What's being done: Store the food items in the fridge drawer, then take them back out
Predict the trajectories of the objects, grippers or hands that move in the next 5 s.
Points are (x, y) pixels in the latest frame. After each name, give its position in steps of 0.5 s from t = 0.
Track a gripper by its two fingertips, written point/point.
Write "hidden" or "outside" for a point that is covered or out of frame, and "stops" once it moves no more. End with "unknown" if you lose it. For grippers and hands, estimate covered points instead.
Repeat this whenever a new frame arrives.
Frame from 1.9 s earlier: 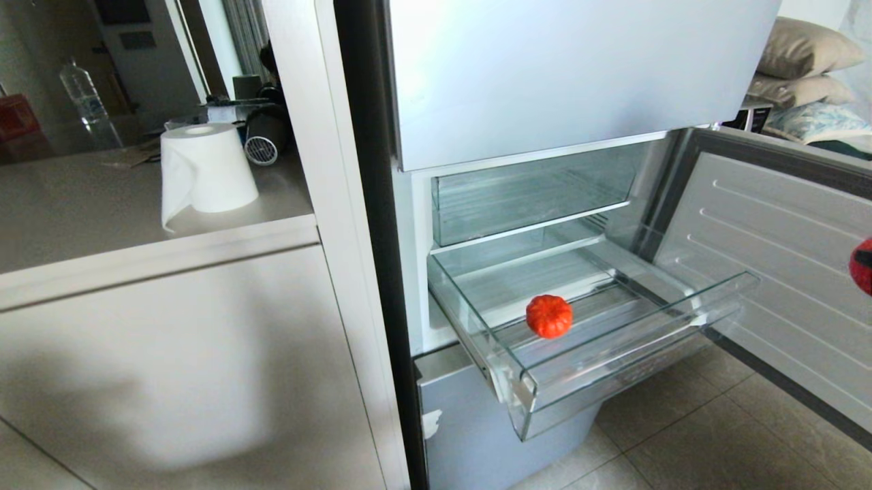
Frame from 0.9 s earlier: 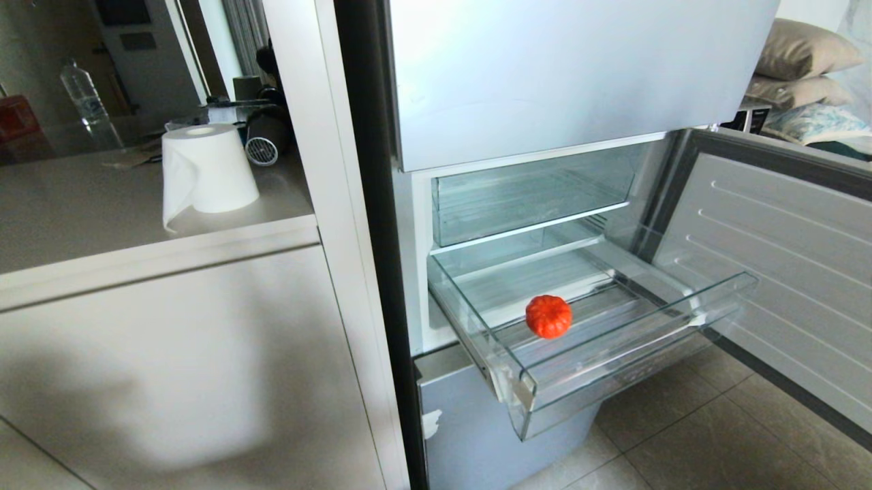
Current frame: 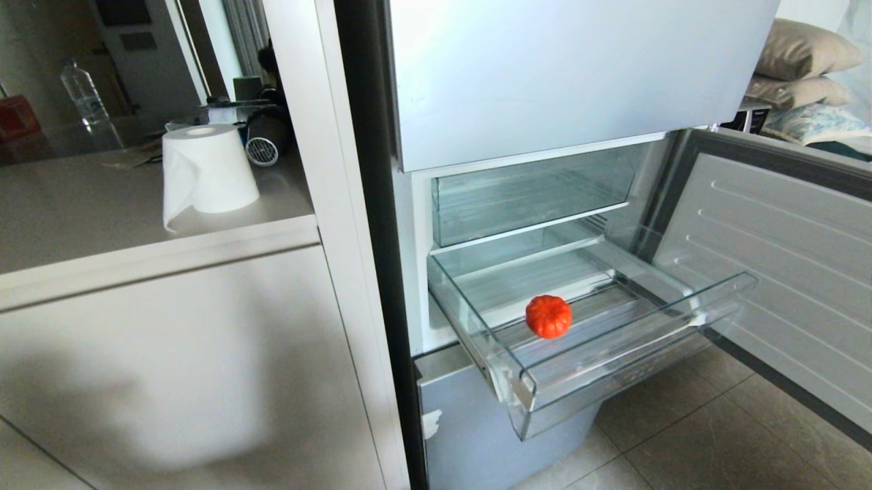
right gripper: outside outside outside outside outside outside outside outside (674, 189)/(678, 186) (592, 236)/(596, 231) (550, 274)/(554, 268)

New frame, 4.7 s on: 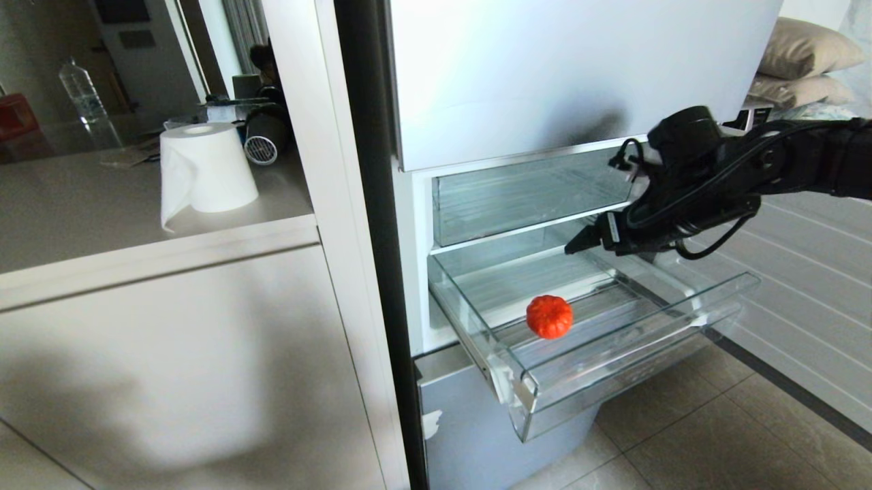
small orange pumpkin: (549, 316) (549, 316) (549, 316) (549, 316) (549, 316) (549, 316) (552, 317) (566, 296) (667, 261) (839, 237) hidden
right gripper: (564, 252)/(568, 246) (543, 285)/(547, 279) (528, 302)/(536, 290) (522, 306)/(553, 292) (519, 316)/(559, 301) (515, 322)/(557, 305) (522, 320)/(555, 306) (534, 298)/(571, 285) (622, 261)/(662, 250) (782, 231)/(819, 225) outside

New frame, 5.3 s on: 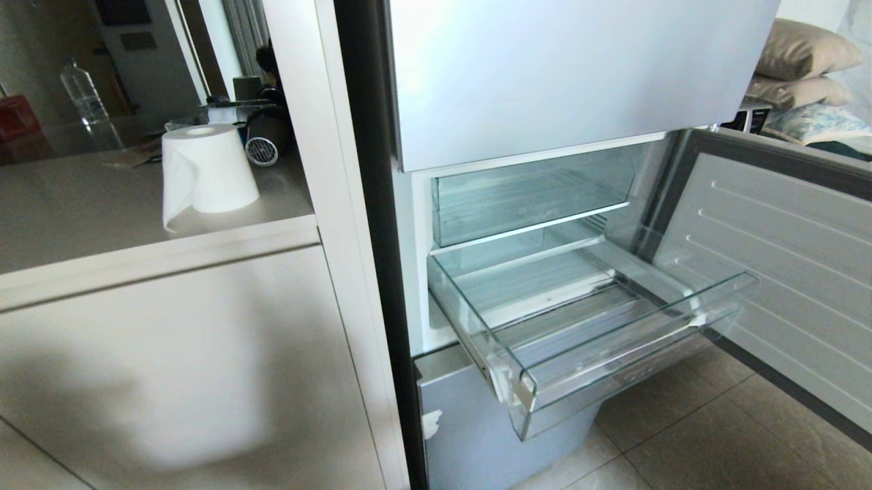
right gripper: outside outside outside outside outside outside outside outside outside (730, 272)/(736, 270) (709, 351)/(713, 347)

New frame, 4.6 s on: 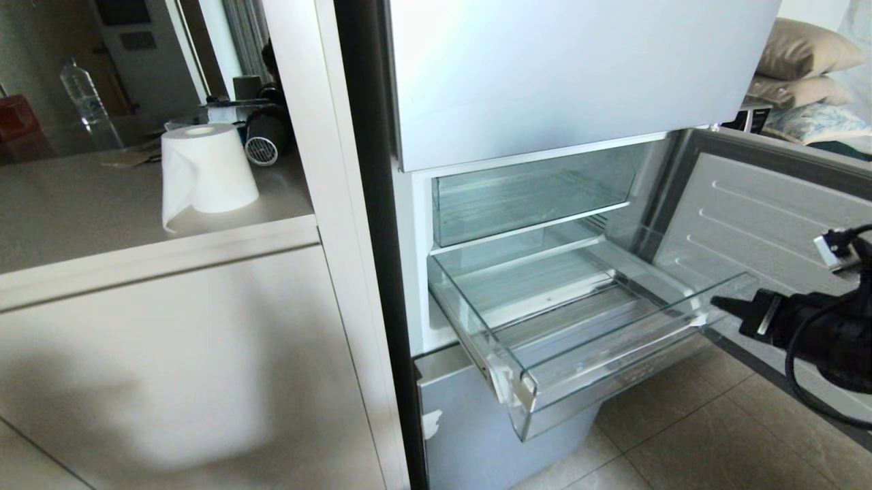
clear plastic fridge drawer: (576, 321) (576, 321) (570, 315) (555, 299) (540, 284) (527, 270) (523, 265) stops
right gripper: (710, 301)/(715, 298) (710, 359)/(714, 355) (692, 370)/(696, 366) (639, 339)/(643, 335) (589, 309)/(594, 306) (554, 285)/(558, 282) (544, 267)/(548, 264) (543, 268)/(547, 266) (552, 271)/(556, 268) (540, 262)/(545, 260) (534, 257)/(538, 254)

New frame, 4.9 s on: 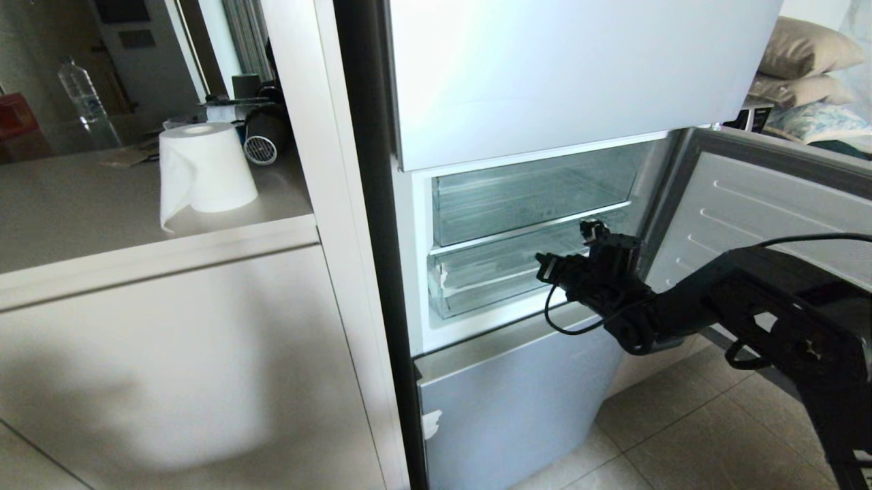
right gripper: (534, 257)/(538, 255) (534, 255)/(538, 252) (562, 261)/(566, 258) (588, 265)/(592, 262) outside outside outside outside outside outside outside

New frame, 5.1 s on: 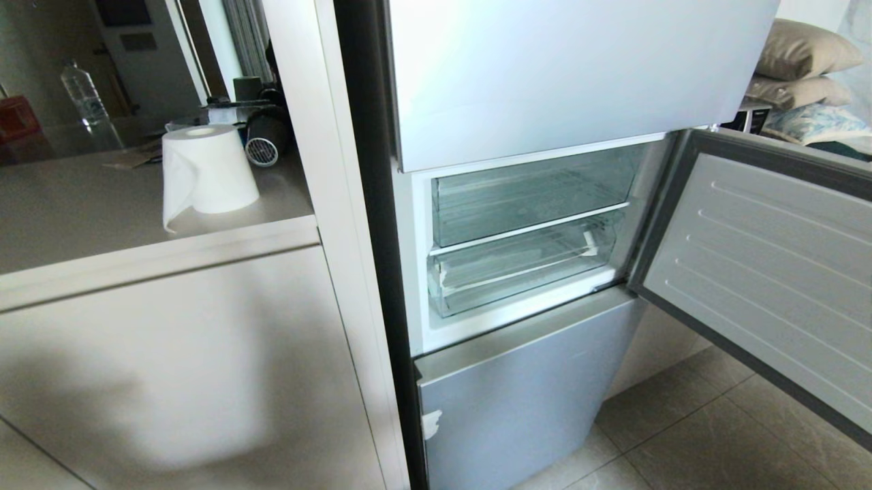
silver fridge door with white lining: (782, 272) (782, 275) (782, 282) (782, 294) (780, 302) (776, 311) (758, 322) (686, 298) (614, 273) (564, 256) (556, 250)
right gripper: outside outside outside outside outside outside outside outside outside (576, 239)/(581, 234) (599, 235)/(605, 231)

